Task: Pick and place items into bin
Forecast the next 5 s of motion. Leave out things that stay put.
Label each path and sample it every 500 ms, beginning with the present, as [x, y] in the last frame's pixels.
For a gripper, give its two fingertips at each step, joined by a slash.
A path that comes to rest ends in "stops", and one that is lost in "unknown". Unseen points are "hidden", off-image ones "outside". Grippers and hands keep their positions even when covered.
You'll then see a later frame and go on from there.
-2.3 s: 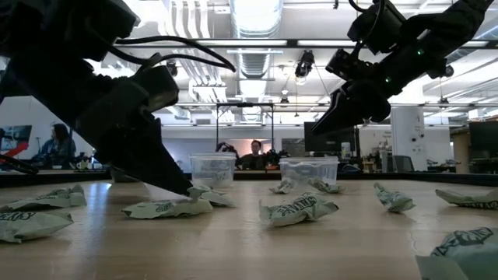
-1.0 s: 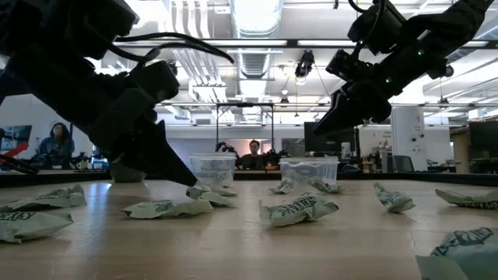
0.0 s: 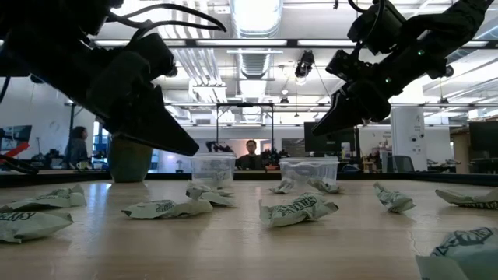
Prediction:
pale green snack packet: [210, 190] [210, 190] [210, 190] [214, 189] [217, 187] [218, 176] [217, 159] [217, 142] [214, 172] [214, 177] [214, 177]
robot's left gripper: [193, 152]/[195, 151] [197, 167]/[201, 165] [200, 183]/[206, 184] [200, 187]/[201, 187] [201, 187]/[201, 187] [208, 159]/[208, 159] [207, 122]/[207, 122] [210, 134]/[210, 134] [203, 140]/[205, 141] [203, 131]/[208, 133] [202, 130]/[206, 132]
robot's right gripper: [313, 134]/[313, 133] [313, 133]/[312, 132] [313, 133]/[312, 132] [313, 133]/[312, 132] [312, 132]/[312, 132] [313, 133]/[312, 132] [312, 133]/[312, 132] [313, 133]/[312, 133] [313, 133]/[312, 132] [315, 130]/[313, 130] [349, 138]/[345, 139]

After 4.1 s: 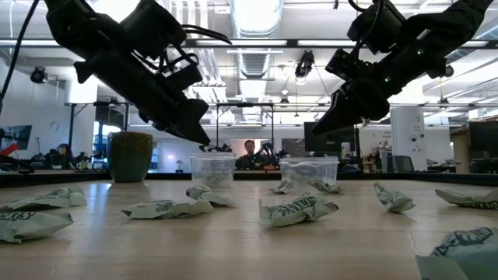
robot's left gripper: [203, 140]/[205, 141] [203, 131]/[208, 133] [202, 129]/[206, 132] [203, 128]/[207, 131] [203, 128]/[208, 130] [204, 128]/[208, 130] [204, 127]/[209, 129] stops
robot's right gripper: [313, 133]/[312, 133] [316, 128]/[314, 128] [363, 148]/[359, 149] [471, 155]/[466, 157] outside outside outside outside outside [489, 162]/[489, 162] outside/[496, 175]

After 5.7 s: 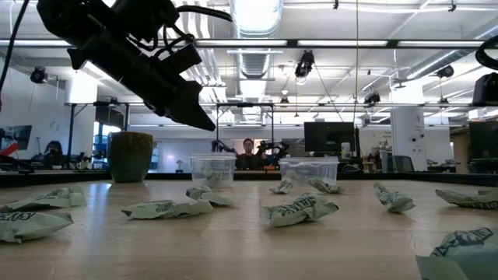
pale green snack packet: [493, 194] [494, 189] [486, 183] [429, 140] [371, 128] [329, 124] [316, 128] [314, 128] [300, 148] [305, 168] [305, 169]
robot's right gripper: outside outside outside [427, 136]/[427, 136] [376, 127]/[376, 127] [323, 127]/[323, 127] [316, 131]/[316, 131] [316, 133]/[316, 133] [305, 151]/[305, 151] [300, 157]/[301, 157] [302, 140]/[301, 140]

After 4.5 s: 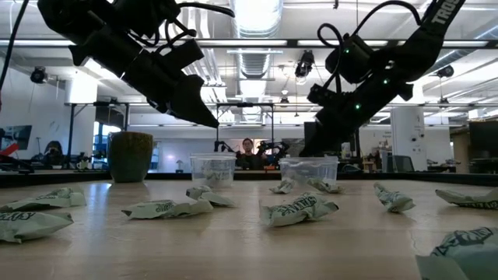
pale green snack packet: [64, 197] [64, 197] [64, 197] [64, 197] [65, 197] [71, 198] [74, 198] [76, 199] [79, 200] [76, 198] [132, 166]
pale green snack packet: [33, 205] [33, 205] [33, 205] [33, 205] [33, 205] [38, 204] [41, 204] [42, 204] stops
robot's left gripper: [210, 123]/[215, 125] [211, 129]/[212, 128] [152, 135]/[147, 129] [90, 154]/[83, 148] [63, 180]/[58, 178] [72, 190]/[68, 187] [74, 186]/[70, 180] [73, 214]/[67, 212] [64, 221]/[60, 220] [74, 204]/[74, 204] [157, 134]/[157, 134]
robot's right gripper: [300, 157]/[301, 157] [302, 140]/[301, 140] [313, 131]/[309, 133] [318, 132]/[312, 133] stops

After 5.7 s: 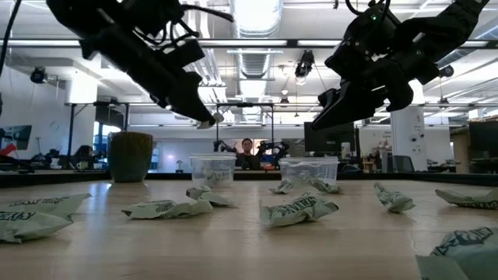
pale green snack packet: [210, 121] [212, 128] [219, 145] [221, 169] stops
robot's left gripper: [210, 121]/[210, 121] [211, 129]/[211, 129] [218, 144]/[218, 144] [217, 144]/[218, 144] [218, 130]/[222, 132] [206, 127]/[208, 130] stops
robot's right gripper: [314, 128]/[311, 128] [314, 128]/[312, 128] [314, 128]/[311, 128] [315, 129]/[312, 129] [317, 130]/[314, 130] [338, 121]/[332, 124] [338, 139]/[337, 140] [342, 180]/[340, 179] [336, 192]/[335, 190] [329, 192]/[329, 190] [330, 191]/[330, 191]

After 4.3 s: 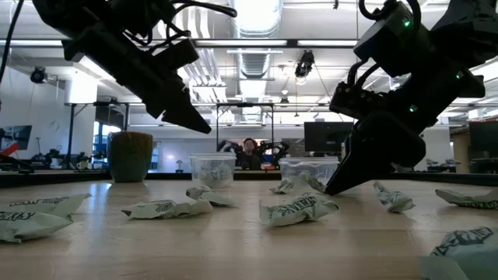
pale green snack packet: [320, 184] [322, 182] [324, 179] [321, 164] [315, 141] [310, 136] [309, 168] stops
robot's left gripper: [205, 127]/[207, 130] [205, 127]/[207, 130] [205, 127]/[207, 130] [205, 128]/[207, 130] [205, 128]/[207, 130] [205, 128]/[207, 130] [205, 128]/[207, 130] [205, 127]/[207, 130] [207, 130]/[208, 132] [192, 123]/[184, 121] [210, 157]/[202, 160]
robot's right gripper: [329, 194]/[329, 191] [330, 192]/[330, 190] [331, 189]/[331, 189] [322, 150]/[322, 150] [313, 116]/[313, 116] [312, 141]/[312, 141] [310, 144]/[311, 144] [309, 135]/[309, 135] [346, 133]/[341, 134] [372, 133]/[363, 134] [373, 136]/[366, 136]

